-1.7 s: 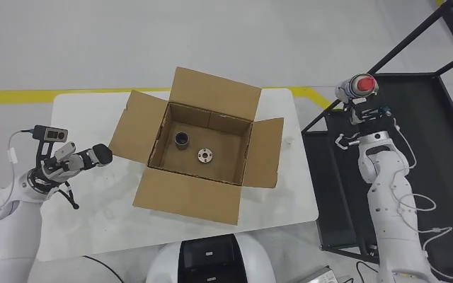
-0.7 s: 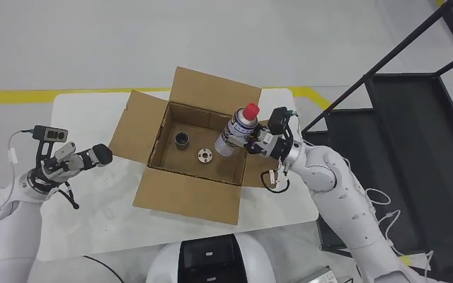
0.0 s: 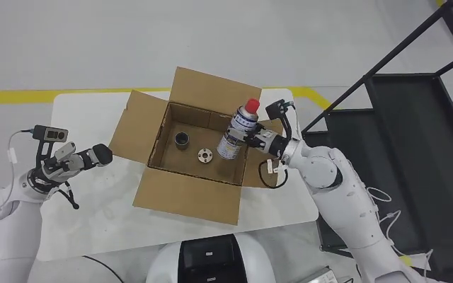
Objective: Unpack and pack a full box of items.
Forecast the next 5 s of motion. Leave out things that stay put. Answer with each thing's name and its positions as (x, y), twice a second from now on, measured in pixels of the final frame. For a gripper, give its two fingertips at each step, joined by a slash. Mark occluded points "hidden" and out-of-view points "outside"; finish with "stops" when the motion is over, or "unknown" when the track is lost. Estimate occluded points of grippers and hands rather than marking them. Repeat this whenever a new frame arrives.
spray can with red cap: (238, 131) (231, 142) (225, 151) (224, 153) (224, 155) (224, 155) (224, 155) (224, 155) (224, 155) (224, 155) hidden
robot's left gripper: (112, 149)/(69, 146) (112, 149)/(69, 146) (112, 149)/(69, 146) (112, 149)/(69, 146) (115, 148)/(76, 144) (105, 128)/(82, 118) (132, 128)/(112, 109) (152, 140)/(123, 121) (172, 155)/(162, 141) (170, 153)/(161, 142) (163, 152)/(154, 144)
robot's right gripper: (229, 130)/(240, 123) (221, 141)/(236, 140) (216, 152)/(232, 150) (209, 152)/(236, 148) (199, 149)/(223, 141) (261, 145)/(256, 138) (300, 137)/(291, 138) (272, 145)/(260, 152) (304, 134)/(296, 139) (266, 141)/(258, 148) (215, 148)/(227, 153)

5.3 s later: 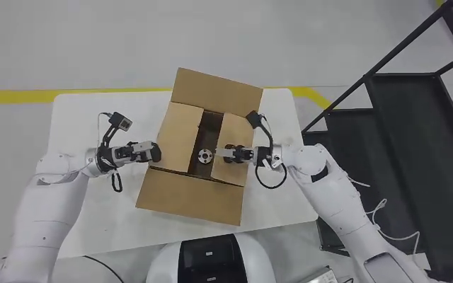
cardboard box: (202, 146) (202, 146) (202, 146) (202, 143) (205, 138) (205, 137) (205, 137) (205, 137) (200, 140) (190, 147) (189, 152)
clear tape strip: (274, 150) (274, 150) (274, 150) (274, 150) (274, 150) (274, 150) (274, 150) (274, 150) (268, 153) (257, 159) (257, 159)
robot's left gripper: (163, 151)/(151, 144) (141, 140)/(109, 133) (138, 143)/(105, 139) (134, 142)/(100, 138) (147, 155)/(116, 152) (166, 160)/(152, 158) (166, 148)/(158, 144) (167, 152)/(157, 145) (169, 152)/(160, 145) (170, 149)/(157, 142) (168, 146)/(154, 142)
robot's right gripper: (216, 152)/(224, 154) (237, 188)/(243, 190) (241, 193)/(246, 194) (229, 208)/(225, 210) (256, 173)/(239, 175) (238, 160)/(233, 162) (267, 117)/(265, 120) (259, 97)/(266, 106) (245, 94)/(247, 102) (236, 121)/(239, 120) (232, 140)/(233, 134)

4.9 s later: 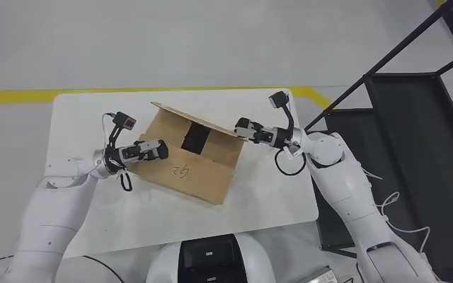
cardboard box: (189, 152) (188, 154) (187, 154) (187, 154) (187, 154) (191, 147) (195, 144) stops
clear tape strip: (257, 159) (257, 159) (257, 159) (257, 159) (257, 159) (259, 152) (257, 152) (255, 152) (254, 151) (254, 144) (254, 134)
robot's left gripper: (169, 148)/(157, 142) (168, 139)/(154, 133) (162, 130)/(157, 121) stops
robot's right gripper: (236, 132)/(237, 126) (218, 154)/(226, 147) (224, 156)/(227, 147) (201, 211)/(208, 194) (182, 231)/(200, 210) (193, 207)/(218, 192) (221, 180)/(237, 173) (236, 171)/(251, 174) (229, 159)/(244, 165) (242, 139)/(249, 145) (246, 130)/(249, 134)

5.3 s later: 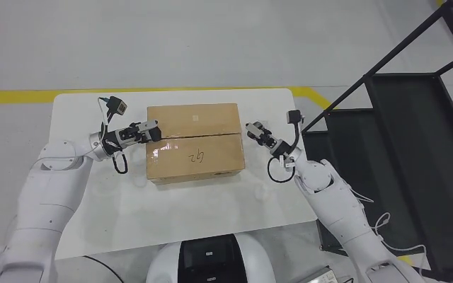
clear tape strip: (253, 129) (251, 127) (248, 128) (255, 126) (258, 131) (260, 135) (261, 135) (261, 132) (263, 129) (261, 122) (249, 119)
robot's left gripper: (160, 132)/(155, 122) (162, 135)/(162, 128) stops
robot's right gripper: (247, 125)/(250, 127) (237, 130)/(243, 127) (222, 139)/(237, 132) (230, 135)/(248, 126) (248, 142)/(267, 141) (253, 143)/(261, 149) (248, 134)/(252, 147) (269, 120)/(263, 134) (273, 117)/(266, 127) (272, 112)/(272, 112) (244, 113)/(244, 113)

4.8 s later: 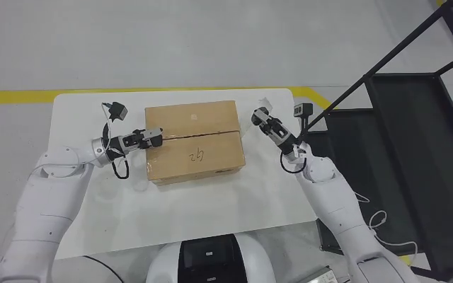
cardboard box: (194, 142) (195, 142) (194, 144) (191, 146) (190, 146) (190, 146) (192, 147) (202, 148) (208, 148) stops
clear tape strip: (256, 117) (239, 123) (231, 130) (225, 135) (223, 136) (222, 135) (222, 135) (227, 137) (230, 140) stops
robot's left gripper: (160, 137)/(160, 130) (161, 138)/(161, 131) (162, 138)/(161, 131) (162, 138)/(161, 132) (160, 137)/(157, 131) (135, 123)/(123, 115) (141, 133)/(143, 125) (160, 133)/(164, 127) (166, 135)/(170, 129) (166, 135)/(169, 128) (164, 135)/(165, 127)
robot's right gripper: (254, 110)/(254, 110) (230, 121)/(230, 121) (216, 132)/(216, 132) (210, 134)/(210, 134) (200, 134)/(212, 133) (193, 138)/(211, 133) (196, 133)/(213, 128) (192, 138)/(209, 131) (185, 146)/(204, 138) (177, 148)/(193, 139) (191, 131)/(207, 129)

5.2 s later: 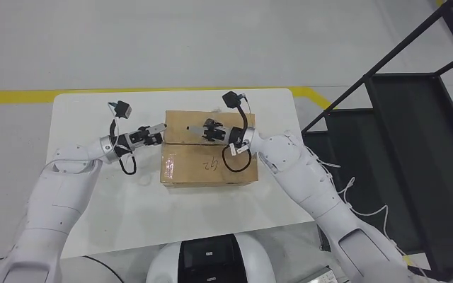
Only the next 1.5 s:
robot's left gripper: (164, 134)/(164, 126) (144, 117)/(132, 107) (90, 109)/(57, 98) (93, 115)/(60, 105)
robot's right gripper: (188, 129)/(205, 127) (170, 140)/(188, 135) (156, 148)/(177, 140) (145, 144)/(166, 137)

